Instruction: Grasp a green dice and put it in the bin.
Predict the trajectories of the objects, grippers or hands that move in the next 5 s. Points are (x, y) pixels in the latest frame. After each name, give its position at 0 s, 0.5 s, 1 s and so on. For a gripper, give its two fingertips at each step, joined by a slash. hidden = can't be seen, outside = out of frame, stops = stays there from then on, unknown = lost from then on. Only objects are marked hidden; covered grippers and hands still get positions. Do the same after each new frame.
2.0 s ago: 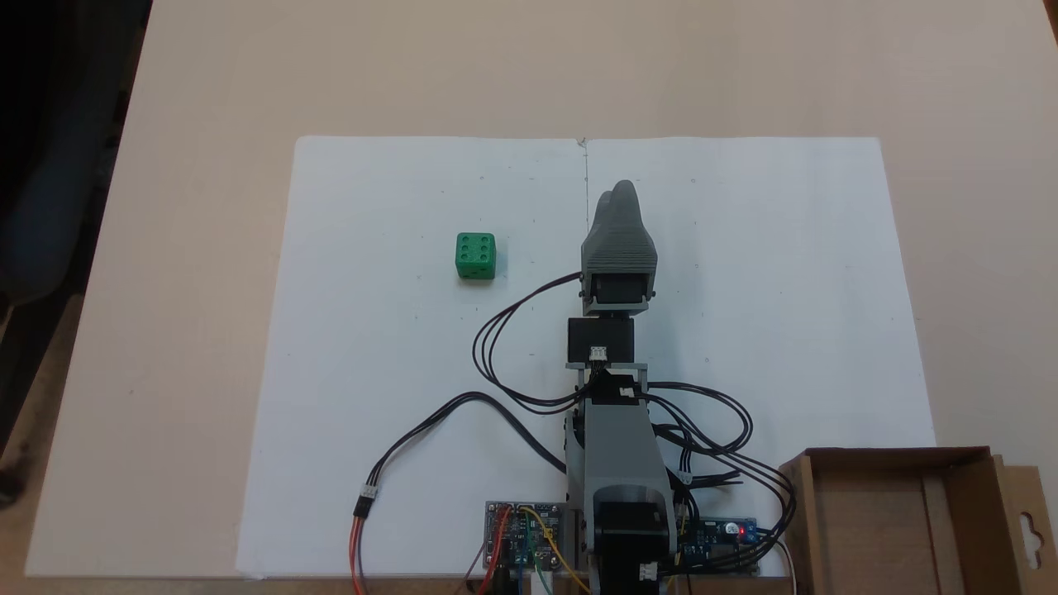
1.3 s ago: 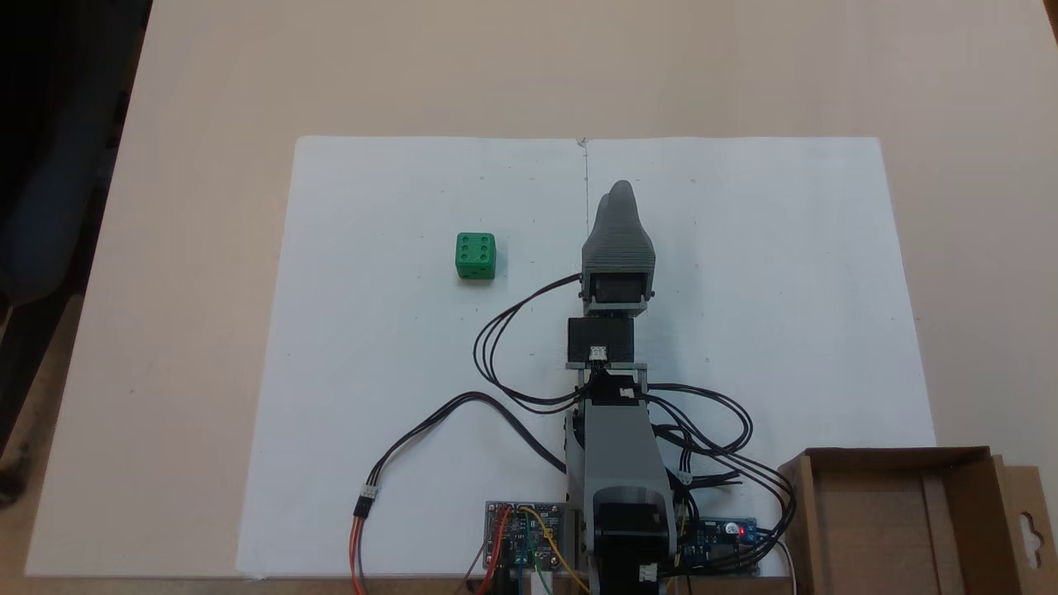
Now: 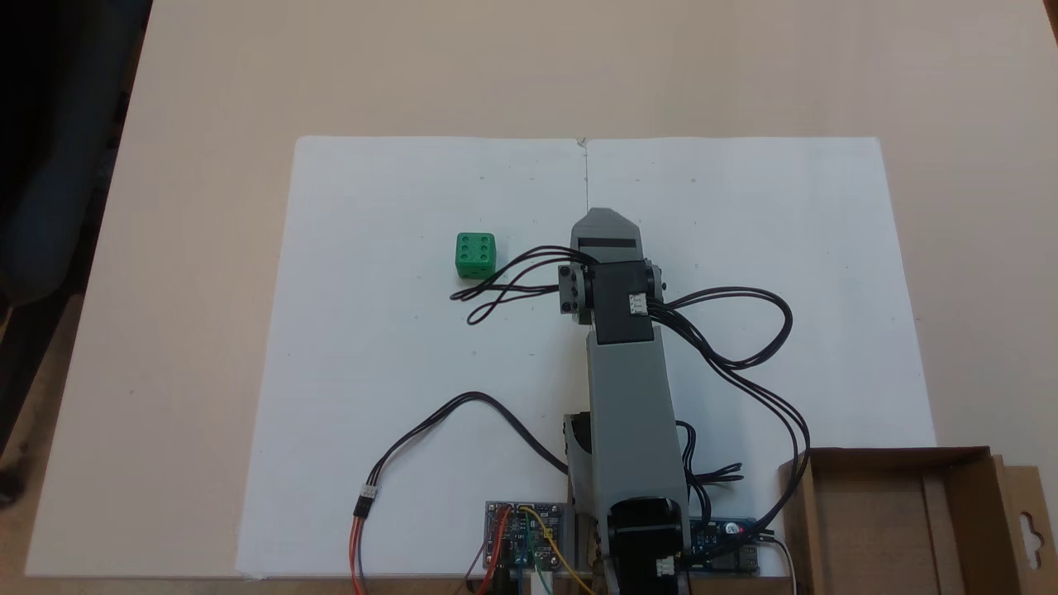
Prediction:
gripper: (583, 181)/(589, 244) (526, 237)/(560, 291) (466, 235)/(517, 273) (378, 212)/(437, 234) (368, 185)/(426, 209) (399, 186)/(455, 213) (398, 203)/(454, 227) (407, 203)/(463, 229) (404, 211)/(461, 235) (405, 214)/(461, 238) (404, 224)/(460, 246)

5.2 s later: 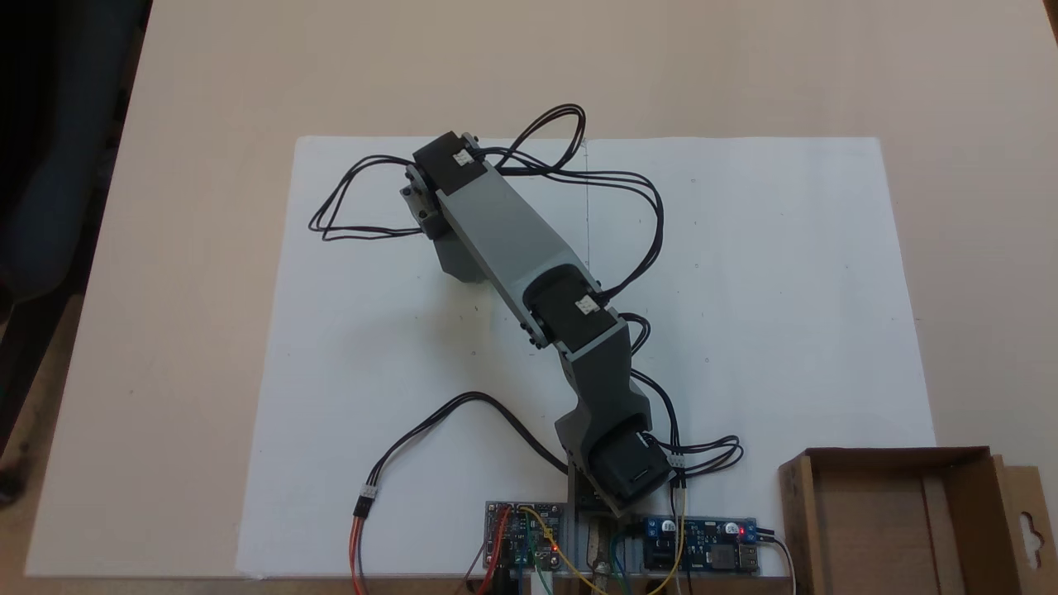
gripper: (403, 223)/(459, 246) (411, 229)/(466, 252) (417, 239)/(470, 262) (412, 241)/(465, 264) (409, 239)/(460, 261) (420, 236)/(465, 257) (441, 248)/(466, 259) (441, 247)/(466, 258) (441, 182)/(467, 197) (472, 132)/(496, 152) (687, 101)/(684, 134)

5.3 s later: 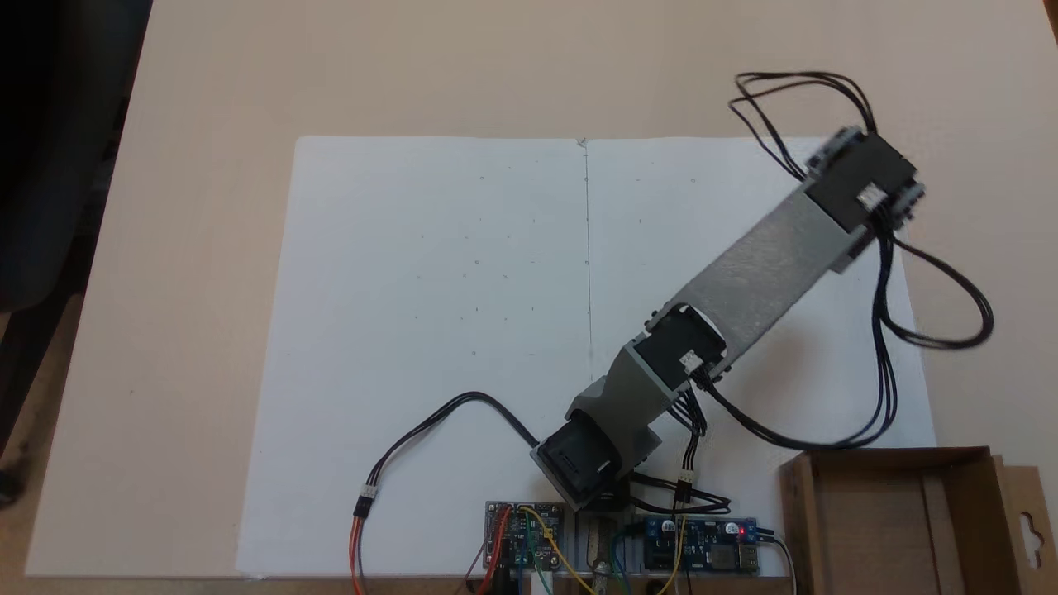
gripper: (872, 184)/(843, 208) (1009, 394)/(964, 388) (1003, 526)/(964, 503) (1018, 567)/(946, 519) outside/(978, 436) (901, 135)/(846, 189) (663, 29)/(653, 99) (606, 42)/(605, 111) (597, 206)/(596, 263) (599, 221)/(596, 272) (606, 203)/(600, 240)

